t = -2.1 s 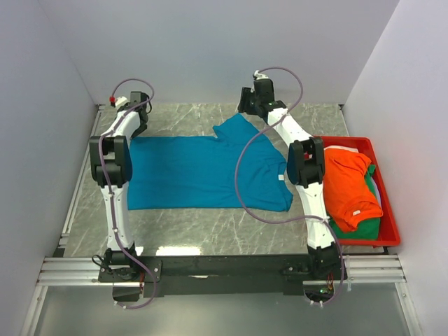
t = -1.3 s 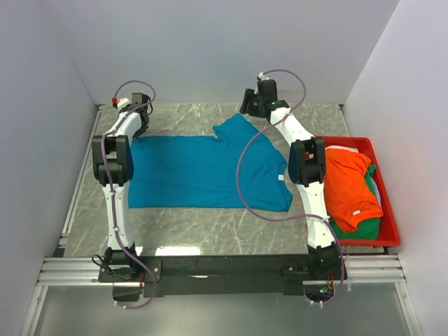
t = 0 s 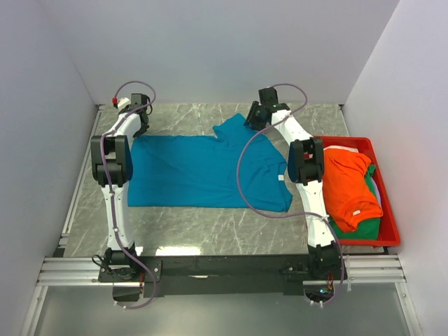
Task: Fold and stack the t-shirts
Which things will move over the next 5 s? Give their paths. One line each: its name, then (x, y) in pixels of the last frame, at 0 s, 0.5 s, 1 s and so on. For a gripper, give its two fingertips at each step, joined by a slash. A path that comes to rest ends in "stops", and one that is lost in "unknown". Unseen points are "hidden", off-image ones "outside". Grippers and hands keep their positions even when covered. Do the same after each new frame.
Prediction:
teal t-shirt: (209, 169) (210, 168) (211, 167) (211, 166) (210, 169) (209, 176) (209, 180) stops
robot's left gripper: (137, 136)/(137, 136) (137, 136)/(137, 136) (138, 134)/(138, 134) (139, 130)/(139, 130) (137, 134)/(137, 134) (129, 149)/(129, 149) (131, 153)/(131, 153) (130, 155)/(130, 155) (131, 156)/(131, 156) (128, 167)/(136, 156) (132, 163)/(140, 152)
robot's right gripper: (244, 126)/(250, 129) (248, 128)/(248, 128) (259, 123)/(259, 123) (261, 121)/(261, 121) (267, 127)/(267, 127) (268, 147)/(268, 147) (274, 154)/(274, 154) (274, 164)/(274, 164) (273, 168)/(273, 168) (268, 171)/(276, 175) (241, 149)/(249, 150)

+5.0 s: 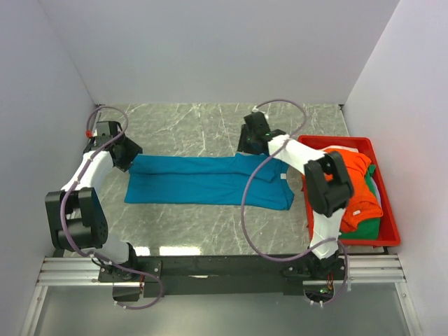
robot's left gripper: (133, 164)/(141, 152) (138, 165)/(146, 154) (140, 167)/(148, 156) (142, 170)/(151, 159) (146, 170)/(154, 159) (147, 165)/(154, 154) (148, 166)/(154, 155) (147, 176)/(152, 168) (145, 179)/(148, 174) (139, 159)/(141, 154) (144, 169)/(147, 165)
robot's right gripper: (240, 149)/(248, 150) (236, 151)/(245, 152) (239, 154)/(240, 154) (242, 156)/(242, 156) (244, 169)/(244, 169) (242, 179)/(242, 179) (235, 181)/(235, 181) (234, 183)/(234, 183) stops

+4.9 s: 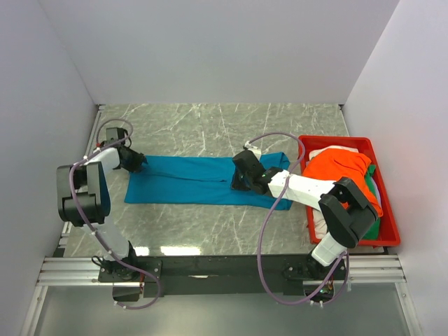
robot's left gripper: (144, 168)/(146, 163) (143, 176)/(146, 171) (142, 171)/(149, 161) (199, 163)/(209, 160) (224, 179)/(235, 179) (229, 184)/(237, 185) (228, 189)/(230, 189) (224, 185)/(225, 185) (221, 183)/(226, 184) (220, 177)/(226, 178) (216, 175)/(218, 175)
robot's right gripper: (232, 184)/(232, 184) (232, 184)/(232, 184) (227, 182)/(232, 183) (261, 156)/(266, 158) (254, 157)/(260, 159) (251, 160)/(257, 161) (255, 162)/(255, 162) (260, 166)/(260, 166) (258, 186)/(258, 186) (265, 194)/(269, 196) (259, 181)/(266, 183)

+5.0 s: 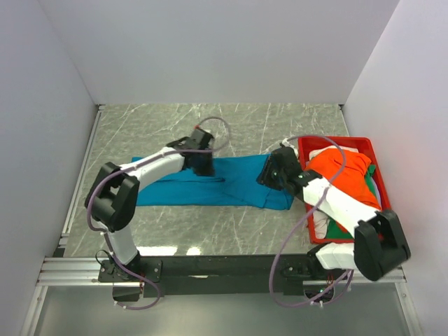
teal t-shirt: (209, 181) (209, 182) (210, 187) (214, 190) (217, 191) (219, 189) (223, 186) (234, 177) (237, 175) stops
robot's left gripper: (212, 175)/(214, 175) (183, 193)/(185, 192) (189, 201)/(190, 200) (220, 206)/(222, 205) (208, 202)/(213, 201) (200, 224)/(203, 224) (215, 217)/(218, 217) (239, 207)/(241, 206) (240, 211)/(245, 209) (224, 198)/(233, 196) (200, 214)/(207, 211)
robot's right gripper: (258, 180)/(265, 182) (252, 175)/(261, 178) (243, 163)/(252, 165) (232, 148)/(241, 149) (237, 149)/(248, 151) (240, 163)/(250, 165) (244, 147)/(253, 150) (249, 134)/(257, 137) (248, 132)/(256, 135) (251, 128)/(261, 132) (240, 193)/(249, 195)

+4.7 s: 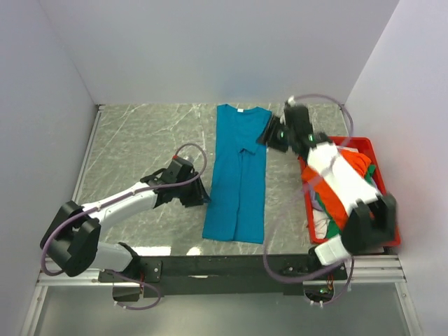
teal t-shirt: (238, 174) (238, 174) (238, 174) (238, 174) (239, 174) (239, 175) (239, 177) (240, 176) (241, 168) (241, 157) (241, 155)
robot's left gripper: (204, 203)/(211, 200) (199, 220)/(205, 218) (201, 227)/(208, 226) (203, 231)/(209, 230) (207, 233)/(207, 233) (207, 237)/(207, 237) (207, 239)/(207, 239) (208, 240)/(208, 240) (222, 191)/(222, 191) (224, 168)/(224, 168) (223, 157)/(223, 157)
robot's right gripper: (256, 142)/(266, 146) (231, 217)/(237, 218) (230, 232)/(232, 232) (232, 238)/(233, 238) (251, 225)/(260, 227) (261, 243)/(269, 246) (259, 241)/(261, 242) (264, 246)/(264, 246) (258, 199)/(258, 199) (260, 168)/(260, 168) (262, 162)/(262, 162)

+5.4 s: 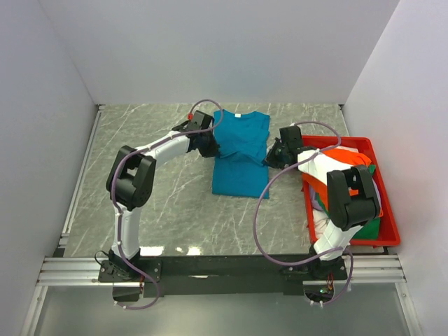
teal t-shirt: (241, 154) (241, 154) (241, 154) (240, 154) (238, 153) (237, 153) (233, 158) (227, 165) stops
robot's left gripper: (220, 154)/(221, 154) (211, 153)/(221, 148) (233, 151)/(233, 151) (218, 151)/(218, 151) (212, 145)/(218, 142) (218, 150)/(218, 150) (215, 179)/(215, 179) (209, 194)/(209, 194) (205, 194)/(206, 194) (191, 200)/(198, 196) (190, 203)/(197, 201)
robot's right gripper: (264, 162)/(264, 162) (261, 150)/(269, 155) (247, 152)/(253, 155) (246, 153)/(252, 156) (248, 151)/(254, 153) (239, 151)/(245, 152) (236, 158)/(242, 159) (227, 170)/(234, 170) (224, 174)/(234, 174) (238, 189)/(248, 191) (240, 212)/(248, 215)

